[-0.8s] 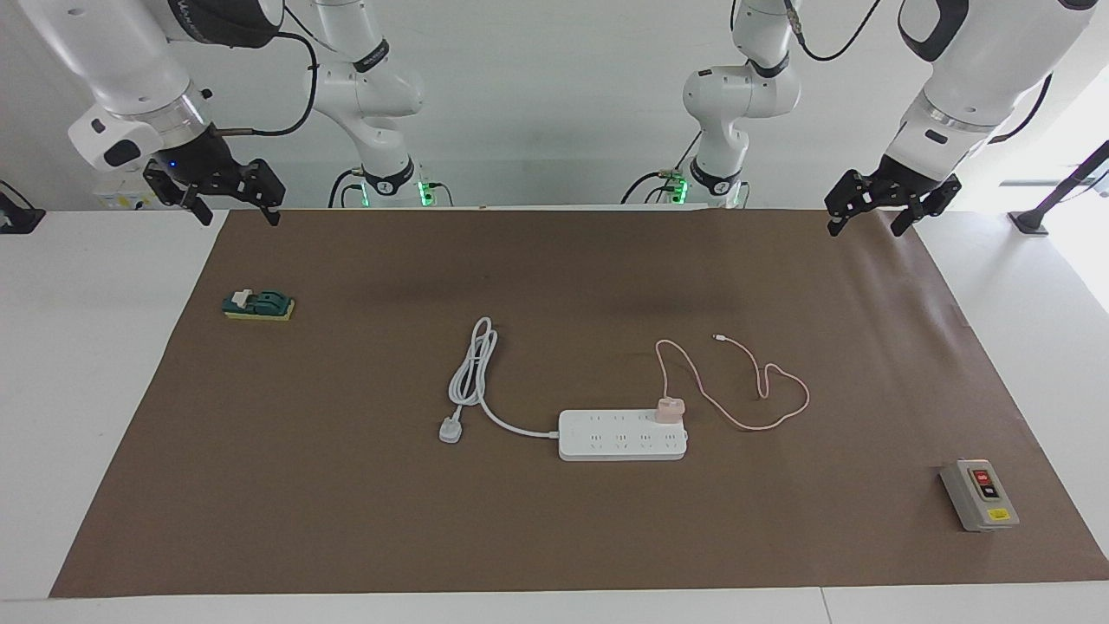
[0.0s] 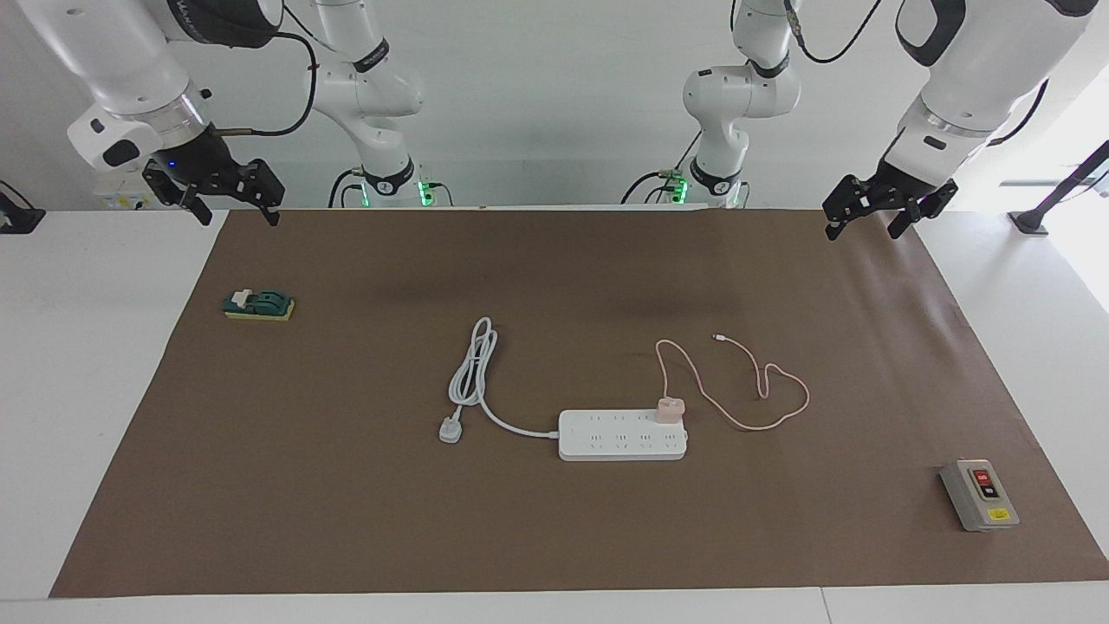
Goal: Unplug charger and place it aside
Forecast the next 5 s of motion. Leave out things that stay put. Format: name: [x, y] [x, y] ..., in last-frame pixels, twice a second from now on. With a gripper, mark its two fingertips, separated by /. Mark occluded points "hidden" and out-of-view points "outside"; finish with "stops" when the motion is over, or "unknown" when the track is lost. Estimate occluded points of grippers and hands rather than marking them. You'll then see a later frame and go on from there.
robot's left gripper: [834, 235]/[892, 233] [805, 312]/[844, 286] [766, 364]/[778, 321] [703, 409]/[703, 362] [676, 425]/[675, 379] [684, 429]/[680, 382] [684, 432]/[680, 387] [680, 432]/[676, 389] [668, 420]/[667, 405] stops
robot's right gripper: [210, 220]/[273, 221] [213, 223]/[275, 224] [345, 266]/[387, 283] [491, 330]/[503, 367] [555, 385]/[555, 433] [574, 400]/[581, 447] [577, 411]/[585, 459] stops

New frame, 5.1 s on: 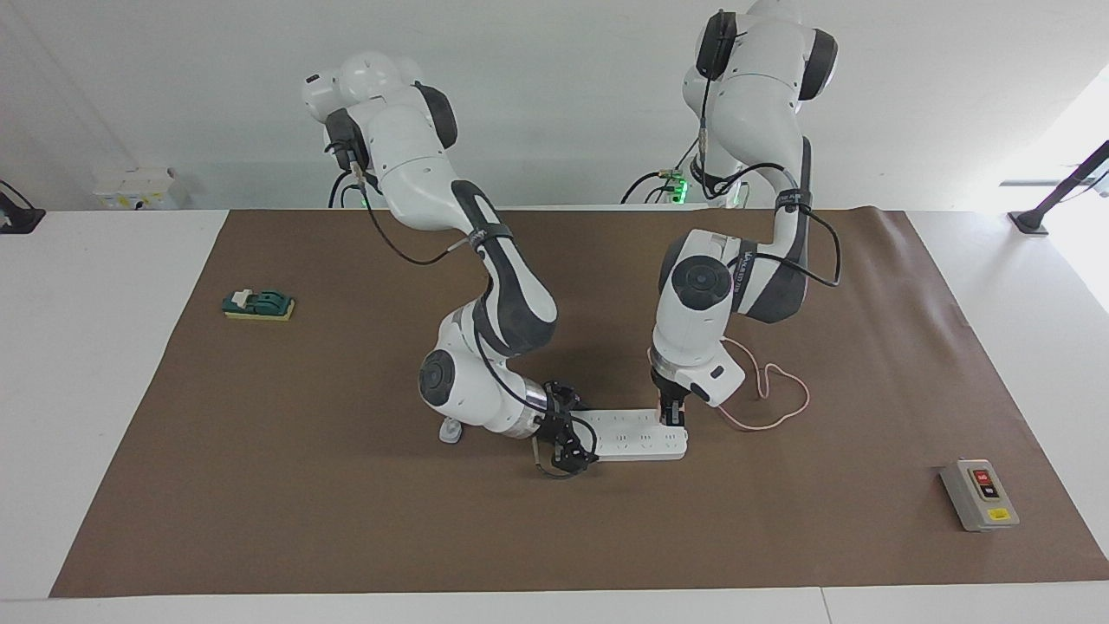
pink charger with cable: [671, 409] [704, 382] [733, 364] [792, 343] [823, 346] [824, 361] stops
robot's left gripper: [669, 420]/[668, 404] [701, 386]/[700, 370] [718, 367]/[730, 355] [792, 338]/[808, 332] [823, 326]/[854, 319] [865, 299]/[910, 288] [917, 264]/[964, 252] [920, 259]/[961, 242] [876, 233]/[927, 225] [844, 242]/[897, 237] [837, 240]/[893, 239]
robot's right gripper: [586, 413]/[594, 458] [586, 413]/[594, 458] [586, 413]/[594, 458] [583, 411]/[592, 458] [510, 379]/[519, 429] [401, 330]/[424, 372] [299, 305]/[344, 327] [204, 265]/[265, 266] [193, 213]/[255, 210] [198, 218]/[262, 218] [195, 223]/[260, 223]

